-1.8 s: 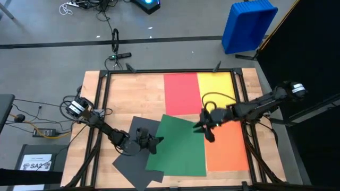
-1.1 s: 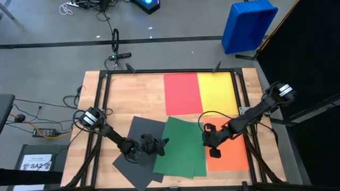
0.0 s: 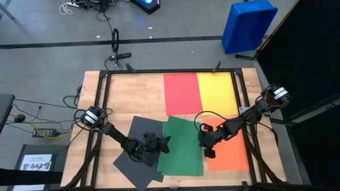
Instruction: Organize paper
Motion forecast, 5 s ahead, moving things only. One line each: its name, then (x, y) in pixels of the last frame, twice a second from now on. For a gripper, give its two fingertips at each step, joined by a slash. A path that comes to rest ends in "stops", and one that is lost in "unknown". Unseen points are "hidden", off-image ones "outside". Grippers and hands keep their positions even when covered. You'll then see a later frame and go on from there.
black paper stack: (144, 152) (144, 152) (143, 151) (142, 151) (142, 151) (139, 144) (133, 131) (129, 129) stops
robot's left gripper: (170, 137)/(170, 137) (170, 138)/(170, 138) (170, 138)/(170, 138) (171, 143)/(171, 143) (157, 140)/(157, 140) (147, 144)/(147, 144) (132, 123)/(132, 123) (143, 121)/(143, 121) (173, 141)/(173, 141) (174, 148)/(174, 148) (169, 143)/(169, 143)

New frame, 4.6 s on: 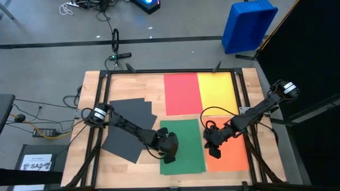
robot's left gripper: (172, 147)/(172, 147) (169, 142)/(169, 142) (155, 150)/(155, 150) (154, 156)/(154, 156) (158, 155)/(158, 155) (157, 156)/(157, 156) (155, 157)/(155, 157) (165, 153)/(165, 153) (172, 125)/(172, 125) (174, 115)/(174, 115) (174, 117)/(174, 117)
robot's right gripper: (205, 147)/(205, 147) (204, 148)/(204, 148) (202, 151)/(202, 151) (202, 150)/(202, 150) (199, 150)/(199, 150) (200, 153)/(200, 153) (204, 154)/(204, 154) (202, 154)/(202, 154) (196, 164)/(196, 164) (193, 176)/(193, 176) (190, 177)/(190, 177)

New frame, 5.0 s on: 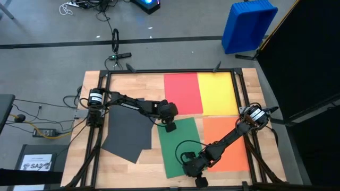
robot's left gripper: (174, 117)/(174, 117) (174, 120)/(174, 120) (174, 120)/(174, 120) (174, 119)/(174, 119) (175, 112)/(175, 112) (171, 124)/(171, 124) (169, 143)/(169, 143) (168, 147)/(168, 147) (167, 146)/(167, 146) (167, 141)/(167, 141) (166, 141)/(166, 141)
robot's right gripper: (190, 177)/(190, 177) (189, 174)/(189, 174) (189, 174)/(189, 174) (189, 177)/(189, 177) (189, 177)/(189, 177) (195, 152)/(195, 152) (193, 147)/(193, 147) (189, 135)/(189, 135) (191, 131)/(191, 131) (195, 131)/(195, 131) (196, 132)/(196, 132)

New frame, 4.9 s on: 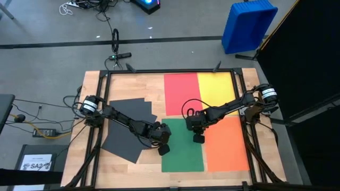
robot's left gripper: (166, 141)/(166, 141) (168, 142)/(168, 142) (170, 142)/(170, 142) (171, 141)/(171, 141) (170, 141)/(170, 141) (169, 137)/(169, 138) (164, 127)/(165, 127) (163, 129)/(164, 129) (163, 129)/(164, 130) (163, 129)/(164, 130) (151, 124)/(151, 124)
robot's right gripper: (196, 131)/(196, 131) (197, 131)/(197, 131) (198, 131)/(198, 131) (200, 128)/(200, 128) (200, 129)/(200, 129) (200, 128)/(200, 128) (192, 127)/(192, 127) (194, 128)/(194, 128) (196, 128)/(196, 128) (197, 128)/(197, 128) (180, 126)/(180, 126)

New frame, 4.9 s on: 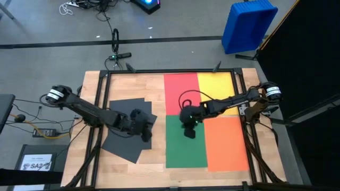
black paper stack: (129, 129) (129, 129) (132, 129) (138, 129) (140, 128) stops
robot's left gripper: (154, 125)/(154, 125) (134, 107)/(134, 107) (125, 119)/(125, 119) (138, 122)/(138, 122) (139, 115)/(139, 115) (123, 110)/(123, 110) (117, 116)/(117, 116) (118, 116)/(118, 116) (119, 117)/(119, 117) (122, 111)/(122, 111) (140, 108)/(140, 108)
robot's right gripper: (183, 128)/(183, 128) (161, 124)/(161, 124) (160, 125)/(160, 125) (162, 121)/(162, 121) (164, 118)/(164, 118) (164, 122)/(164, 122) (163, 119)/(163, 119) (160, 115)/(160, 115) (163, 115)/(163, 115) (167, 126)/(167, 126) (158, 129)/(158, 129)

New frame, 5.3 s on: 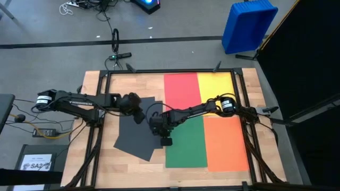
robot's left gripper: (143, 110)/(143, 110) (141, 121)/(141, 121) (138, 126)/(138, 126) (128, 120)/(128, 120) (121, 121)/(121, 121) (116, 126)/(116, 126) (115, 123)/(115, 123) (115, 123)/(115, 123) stops
robot's right gripper: (162, 134)/(162, 134) (160, 135)/(160, 135) (160, 135)/(160, 135) (162, 134)/(162, 134) (161, 130)/(161, 130) (161, 131)/(161, 131) (163, 131)/(163, 131) (164, 127)/(164, 127) (162, 124)/(162, 124) (160, 116)/(160, 116) (161, 114)/(161, 114)

